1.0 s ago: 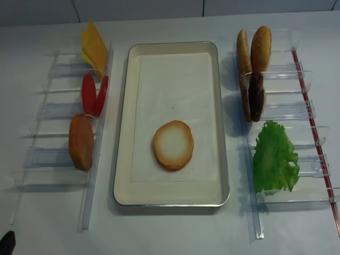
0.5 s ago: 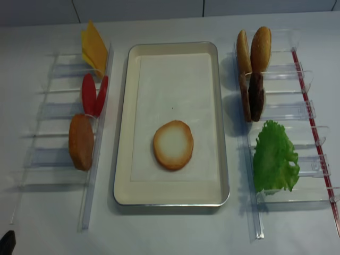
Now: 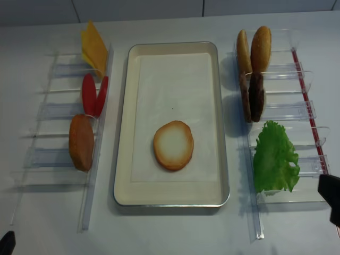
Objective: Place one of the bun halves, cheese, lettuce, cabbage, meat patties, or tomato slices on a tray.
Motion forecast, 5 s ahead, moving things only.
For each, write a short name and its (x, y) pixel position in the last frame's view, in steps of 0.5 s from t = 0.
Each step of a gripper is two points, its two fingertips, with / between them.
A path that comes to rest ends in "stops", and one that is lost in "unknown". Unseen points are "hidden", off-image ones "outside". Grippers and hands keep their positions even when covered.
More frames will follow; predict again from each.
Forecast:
round green lettuce leaf: (273, 157) (273, 157) (273, 157) (272, 155) (272, 152) (259, 140) (215, 107) (169, 122) (163, 134) (171, 141) (173, 142)
right gripper: (331, 219)/(320, 181) (323, 183)/(299, 154) (298, 181)/(279, 164) (289, 171)/(272, 157) (282, 159)/(267, 146) (265, 141)/(255, 130) (224, 111)/(222, 103) (172, 120)/(168, 102) (166, 130)/(161, 108) (182, 140)/(171, 121) (184, 141)/(174, 123)

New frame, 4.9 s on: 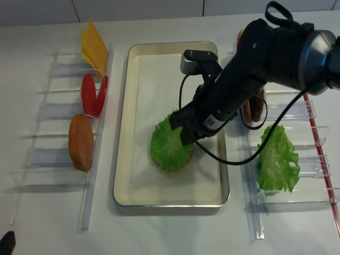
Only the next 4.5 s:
right gripper: (184, 141)/(172, 123) (187, 141)/(179, 125) (210, 121)/(199, 105) (235, 103)/(222, 89) (309, 158)/(302, 143) outside outside outside outside outside

